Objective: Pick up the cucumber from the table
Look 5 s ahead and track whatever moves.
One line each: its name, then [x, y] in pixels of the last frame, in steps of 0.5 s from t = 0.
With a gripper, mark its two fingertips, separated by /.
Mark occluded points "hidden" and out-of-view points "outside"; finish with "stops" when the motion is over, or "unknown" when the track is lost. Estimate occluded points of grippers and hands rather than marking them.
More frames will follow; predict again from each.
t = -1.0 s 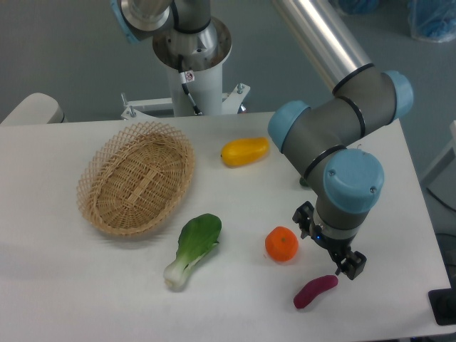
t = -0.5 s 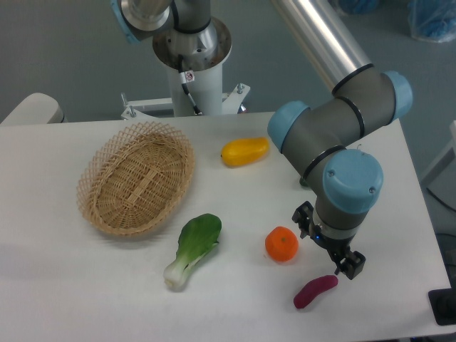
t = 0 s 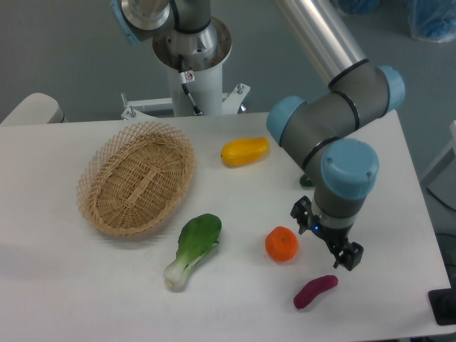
dark green cucumber: [324, 172] [324, 172] [324, 172] [324, 172] [324, 172] [324, 172] [328, 173] [334, 176] [340, 192] [334, 235] [329, 269]
gripper: [336, 263]/[304, 232] [339, 252]/[307, 225] [362, 227]/[335, 199] [367, 209]/[344, 180] [360, 196]/[338, 168] [343, 182]/[322, 155] [337, 180]/[321, 160] [332, 176]/[328, 171] [353, 182]/[348, 178] [340, 240]/[334, 234] [333, 267]/[327, 261]

